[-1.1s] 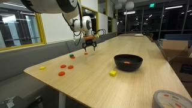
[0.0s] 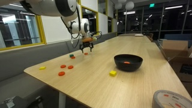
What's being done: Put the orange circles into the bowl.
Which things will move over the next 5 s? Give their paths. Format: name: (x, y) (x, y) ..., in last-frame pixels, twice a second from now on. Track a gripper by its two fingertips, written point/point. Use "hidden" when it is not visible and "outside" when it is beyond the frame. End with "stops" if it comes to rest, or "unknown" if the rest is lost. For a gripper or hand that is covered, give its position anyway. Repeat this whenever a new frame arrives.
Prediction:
orange disc: (86, 54) (86, 54) (86, 54) (87, 53) (97, 51) (107, 49) (112, 49) (117, 50) (123, 53) (130, 62) (130, 63)
gripper: (91, 52)/(84, 53) (91, 53)/(83, 54) (91, 53)/(84, 54) (89, 53)/(86, 54) (95, 53)/(92, 53) (109, 49)/(106, 50) (116, 49)/(112, 50) (122, 50)/(118, 52) (125, 51)/(122, 53) (130, 56)/(123, 57) (126, 45)/(115, 48)

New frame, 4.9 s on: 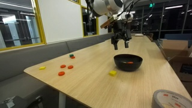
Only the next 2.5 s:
gripper: (127, 48)/(117, 50) (113, 35)/(101, 38) (101, 45)/(88, 46) (101, 40)/(87, 41) (96, 37)/(81, 37) (90, 40)/(75, 40)

